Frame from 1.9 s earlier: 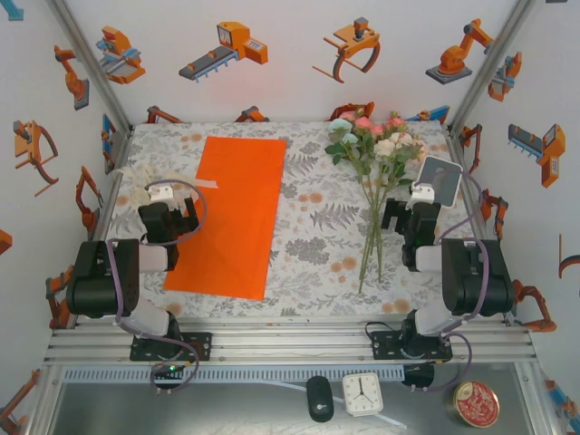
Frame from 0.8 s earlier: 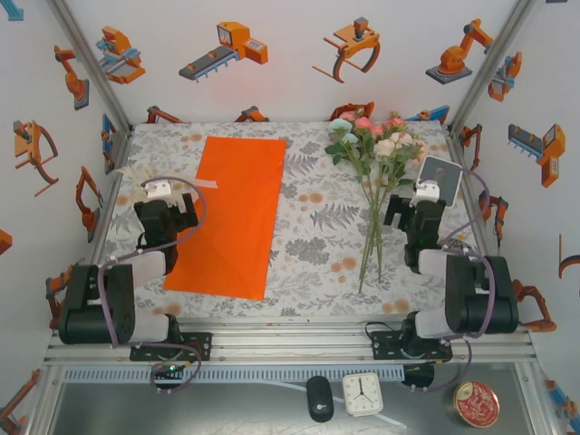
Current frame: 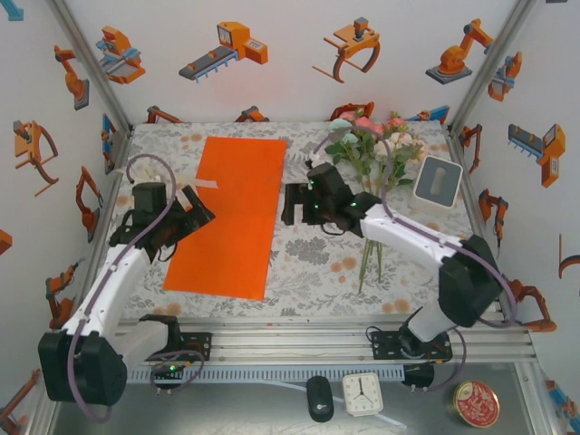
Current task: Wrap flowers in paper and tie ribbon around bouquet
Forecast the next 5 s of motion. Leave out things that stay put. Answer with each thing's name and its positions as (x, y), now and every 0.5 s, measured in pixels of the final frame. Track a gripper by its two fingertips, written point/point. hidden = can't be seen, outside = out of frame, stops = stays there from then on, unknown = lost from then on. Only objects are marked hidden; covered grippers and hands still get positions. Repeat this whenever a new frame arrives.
orange wrapping paper: (228, 219) (228, 219) (229, 219) (231, 219) (232, 219) (233, 220) (233, 220) (236, 220) (237, 221) (247, 221) (256, 220)
robot's left gripper: (186, 231)/(210, 217) (173, 235)/(197, 224) (182, 222)/(200, 217) (187, 223)/(199, 219) (188, 220)/(200, 217) (185, 219)/(196, 216) (184, 222)/(198, 218) (191, 221)/(201, 219) (193, 222)/(198, 220) (202, 216)/(203, 216) (218, 210)/(218, 210)
robot's right gripper: (286, 218)/(312, 217) (265, 237)/(283, 235) (270, 241)/(278, 240) (271, 239)/(277, 239) (272, 240)/(277, 239) (273, 239)/(279, 239) (277, 237)/(283, 237) (277, 238)/(283, 237) (277, 238)/(283, 237) (283, 237)/(290, 236) (272, 250)/(293, 233)

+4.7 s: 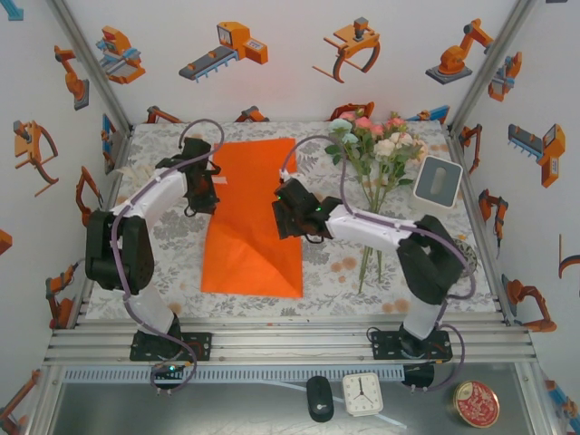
orange wrapping paper: (254, 220) (258, 220) (261, 220) (260, 221) (259, 221) (258, 221) (256, 217) (254, 213) (250, 211) (248, 208) (256, 202)
robot's left gripper: (211, 212)/(211, 212) (218, 208)/(218, 208) (217, 215)/(217, 215) (216, 215)/(216, 215) (216, 217)/(216, 217) (191, 218)/(203, 208) (215, 272)/(224, 259) (236, 240)/(236, 240) (235, 233)/(241, 225) (215, 246)/(215, 246) (234, 252)/(234, 252)
robot's right gripper: (286, 232)/(302, 228) (254, 283)/(267, 258) (297, 295)/(301, 266) (299, 290)/(301, 266) (295, 279)/(295, 279) (296, 273)/(296, 273) (294, 272)/(294, 272) (262, 279)/(276, 249) (252, 254)/(252, 254) (270, 219)/(270, 219) (291, 208)/(291, 208)

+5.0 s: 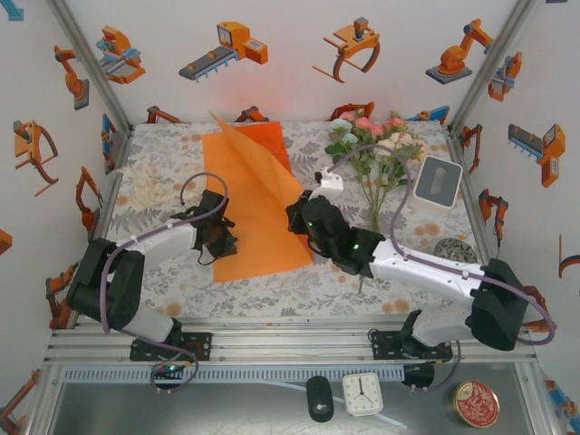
orange wrapping paper: (256, 202) (272, 195) (289, 188) (284, 194) (284, 194) (274, 206) (272, 208) (273, 214) (271, 221) stops
robot's left gripper: (234, 252)/(234, 252) (225, 249)/(225, 249) (202, 215)/(204, 214) (223, 226)/(223, 226) (219, 234)/(219, 234) (196, 222)/(196, 222) (233, 219)/(235, 218) (215, 232)/(217, 232) (212, 230)/(217, 228) (247, 229)/(256, 228) (248, 233)/(264, 233)
robot's right gripper: (290, 209)/(290, 209) (359, 244)/(359, 244) (339, 264)/(357, 269) (344, 204)/(344, 204) (343, 231)/(343, 231) (304, 284)/(304, 284) (341, 203)/(341, 203) (338, 233)/(338, 233) (335, 238)/(335, 238) (391, 167)/(397, 171) (383, 175)/(383, 175)

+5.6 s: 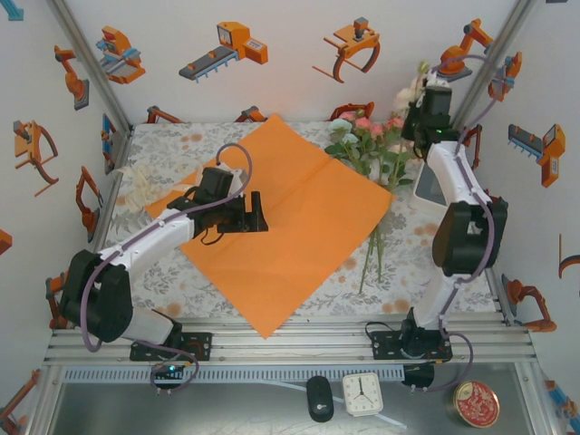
cream white flower: (403, 136) (318, 130) (254, 132) (249, 156) (249, 167) stops
peach flower: (392, 184) (392, 184) (392, 184) (392, 184) (392, 184) (392, 184) (392, 184) (393, 182) (412, 143) (382, 94) (285, 121)
robot's left gripper: (244, 229)/(264, 229) (214, 212)/(237, 208) (210, 222)/(233, 215) (209, 227)/(232, 220) (216, 226)/(238, 219) (265, 224)/(284, 230) (262, 221)/(283, 227) (259, 221)/(281, 227) (253, 219)/(276, 225) (220, 210)/(246, 210) (212, 214)/(237, 211)
robot's right gripper: (408, 131)/(408, 131) (361, 84)/(361, 84) (249, 136)/(249, 136) (250, 151)/(250, 151) (272, 140)/(281, 143) (395, 167)/(401, 171) (386, 179)/(392, 183) (387, 187)/(388, 188) (408, 155)/(408, 155) (393, 89)/(393, 89) (271, 136)/(271, 136)

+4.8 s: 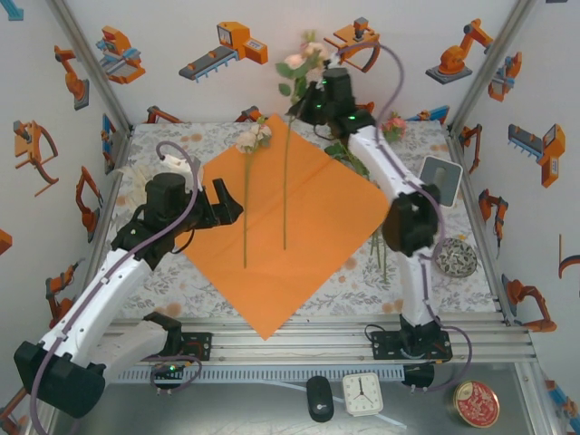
peach flower: (296, 102) (269, 148) (284, 157) (334, 146) (317, 185) (317, 187) (310, 182) (293, 169) (275, 156) (269, 154) (270, 157)
robot's left gripper: (212, 211)/(238, 208) (212, 216)/(238, 213) (214, 219)/(239, 215) (237, 222)/(260, 223) (241, 221)/(264, 221) (245, 225)/(268, 226) (243, 226)/(266, 229) (233, 225)/(258, 227) (217, 221)/(243, 218) (219, 221)/(244, 218) (252, 218)/(272, 224)
robot's right gripper: (293, 112)/(293, 112) (266, 151)/(266, 151) (266, 158)/(275, 163) (335, 132)/(342, 135) (285, 170)/(287, 171) (315, 176)/(325, 175) (316, 206)/(319, 205) (309, 191)/(309, 191) (267, 155)/(267, 155) (262, 170)/(270, 173) (362, 140)/(368, 142)

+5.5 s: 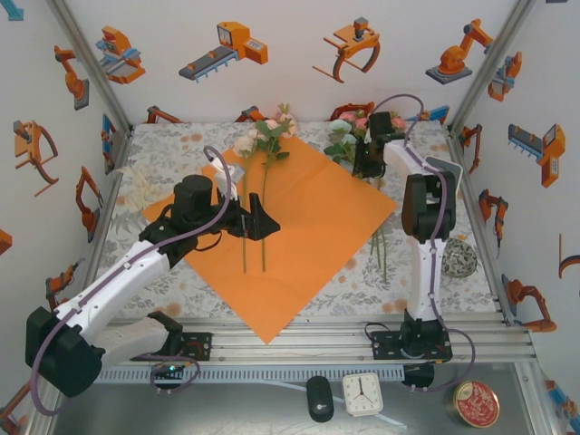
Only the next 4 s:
pale blue flower: (356, 167) (364, 148) (371, 105) (338, 115) (295, 140) (284, 151) (295, 157) stops
robot's left gripper: (257, 220)/(277, 226) (256, 219)/(277, 226) (252, 219)/(273, 224) (228, 215)/(253, 216) (222, 217)/(248, 217) (224, 220)/(249, 219) (251, 220)/(270, 227) stops
robot's right gripper: (356, 176)/(362, 178) (366, 165)/(366, 165) (386, 122)/(386, 122) (290, 139)/(290, 139) (270, 157)/(276, 158) (284, 142)/(302, 144) (388, 152)/(400, 158) (363, 164)/(373, 168) (368, 169)/(371, 169)

